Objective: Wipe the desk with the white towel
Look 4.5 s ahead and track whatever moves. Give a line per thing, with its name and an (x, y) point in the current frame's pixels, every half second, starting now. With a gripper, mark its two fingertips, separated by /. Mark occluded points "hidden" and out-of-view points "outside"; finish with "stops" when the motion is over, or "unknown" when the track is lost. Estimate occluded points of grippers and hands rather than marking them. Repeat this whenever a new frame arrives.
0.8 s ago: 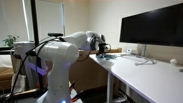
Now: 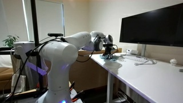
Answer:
light blue towel: (110, 58) (112, 58) (113, 58) (115, 58) stops
gripper: (107, 60)/(106, 60) (108, 61)/(108, 61) (110, 61)/(110, 61) (112, 60)/(111, 60) (114, 60)/(111, 60) (116, 59)/(110, 60) (116, 58)/(111, 59) (117, 54)/(111, 56) (118, 51)/(112, 53) (119, 48)/(113, 51)

